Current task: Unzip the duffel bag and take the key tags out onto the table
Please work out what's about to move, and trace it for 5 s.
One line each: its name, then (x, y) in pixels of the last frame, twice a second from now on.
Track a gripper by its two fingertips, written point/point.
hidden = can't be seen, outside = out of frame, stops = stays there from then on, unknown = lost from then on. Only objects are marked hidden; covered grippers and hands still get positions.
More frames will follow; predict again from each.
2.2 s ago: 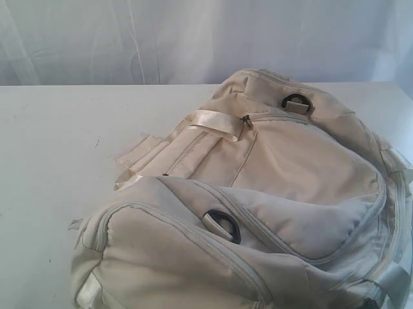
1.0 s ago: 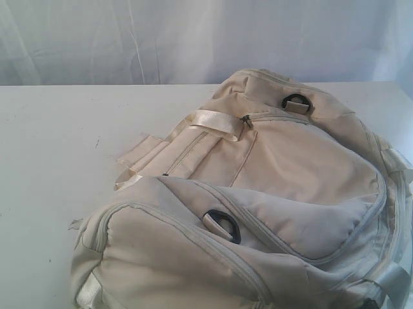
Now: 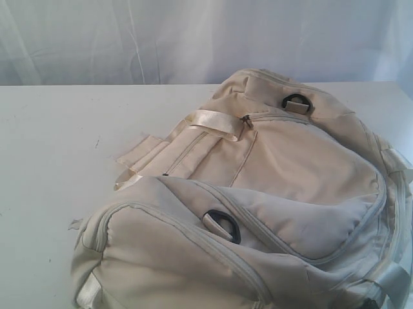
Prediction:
beige duffel bag: (252, 206) (252, 206) (252, 206) (252, 206) (252, 206) (235, 202) (200, 204) (172, 203) (168, 202) stops
robot's left gripper: outside outside (97, 242)/(98, 247) (204, 204)/(203, 295) (205, 278)/(205, 308) (121, 268)/(122, 278) (54, 212)/(56, 220) (19, 169)/(24, 175) outside/(13, 164) outside/(35, 149) (84, 129)/(115, 140)
robot's right gripper: outside outside outside outside outside outside outside outside outside (262, 69)/(262, 69) (265, 71)/(265, 71)

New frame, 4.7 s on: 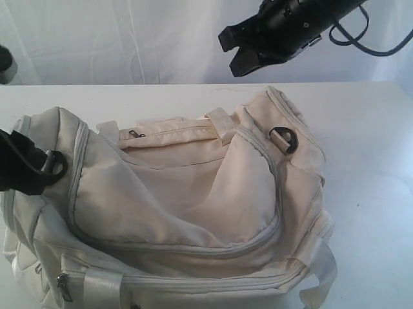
robot's left gripper: (3, 140)/(47, 155) (164, 130)/(190, 134) (206, 130)/(235, 120) (210, 139)/(238, 127) (233, 125)/(237, 123) (239, 85)/(241, 84) (228, 65)/(230, 65) stops
robot's right gripper: (233, 73)/(233, 73) (300, 93)/(300, 93) (329, 101)/(329, 101) (329, 100)/(329, 100) (328, 100)/(328, 100) (328, 100)/(328, 100) (308, 109)/(308, 109) (269, 59)/(269, 59) (241, 82)/(258, 82) (235, 92)/(246, 90) (244, 78)/(248, 77)

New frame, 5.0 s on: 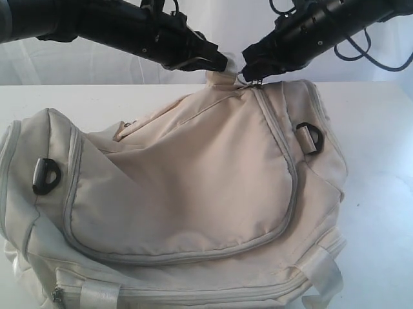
robot's left gripper: (228, 63)/(230, 63) (222, 64)/(224, 63) (220, 68)/(222, 68) (219, 67)/(221, 67) (214, 62)/(216, 61) (209, 60)/(211, 59) (208, 60)/(210, 60) (207, 68)/(210, 67) (185, 62)/(214, 63) (153, 134)/(175, 143) (248, 217)/(272, 267)
robot's right gripper: (244, 78)/(248, 77) (262, 87)/(264, 87) (283, 117)/(283, 117) (297, 159)/(298, 159) (315, 207)/(316, 207) (301, 283)/(302, 283) (266, 308)/(267, 308) outside (277, 240)/(311, 216) (294, 159)/(329, 141) (264, 191)/(293, 177)

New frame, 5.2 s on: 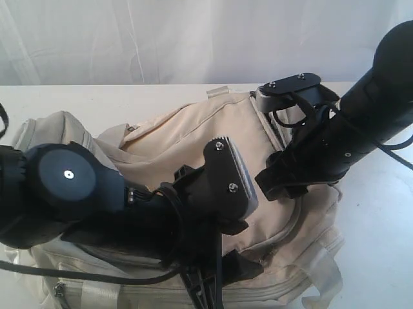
robot's left gripper: (246, 223)/(269, 269) (243, 234)/(266, 277) (242, 242)/(265, 284) (260, 239)/(283, 285) (266, 254)/(284, 295) (255, 245)/(277, 292) (262, 243)/(279, 275) (265, 222)/(283, 254) (235, 246)/(251, 277) (161, 257)/(174, 287) (71, 227)/(86, 257)
robot's right gripper: (262, 196)/(291, 183) (274, 190)/(277, 189) (277, 171)/(279, 170) (279, 167)/(281, 166) (278, 164)/(280, 163) stops

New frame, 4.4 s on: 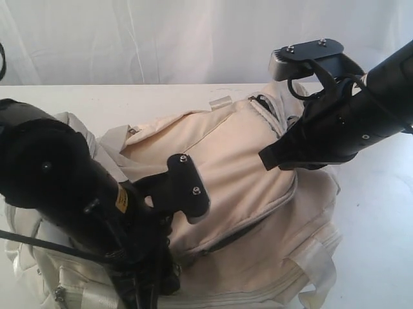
robot's left gripper: (171, 259)/(183, 289) (83, 232)/(97, 262) outside (51, 203)/(81, 225) (79, 206)/(107, 218) (79, 217)/(105, 232) (80, 231)/(105, 245) (90, 231)/(105, 239) (99, 232)/(113, 240) (100, 229)/(103, 231) (61, 195)/(64, 197)
robot's right gripper: (277, 164)/(279, 163) (277, 163)/(279, 162) (278, 163)/(281, 162) (279, 163)/(281, 163) (279, 163)/(281, 163) (279, 163)/(281, 163) (279, 163)/(281, 163) (279, 163)/(281, 163) (279, 163)/(281, 163) (279, 163)/(281, 163) (270, 163)/(287, 155)

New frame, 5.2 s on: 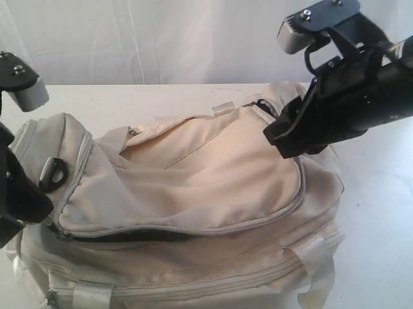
robot's left gripper: (44, 205)/(47, 207) (28, 208)/(31, 211) (18, 207)/(22, 210) (28, 185)/(31, 187) (66, 133)/(70, 135) (107, 105)/(110, 107) (89, 107)/(104, 112) (32, 80)/(75, 91) outside outside outside
robot's right gripper: (265, 140)/(291, 121) (119, 241)/(140, 180) (82, 268)/(96, 217) (96, 256)/(97, 253) (101, 263)/(102, 261) (104, 267)/(104, 264) (108, 271)/(108, 268) (108, 275)/(110, 270) (95, 287)/(123, 225) (187, 230)/(210, 188) (177, 242)/(195, 212)

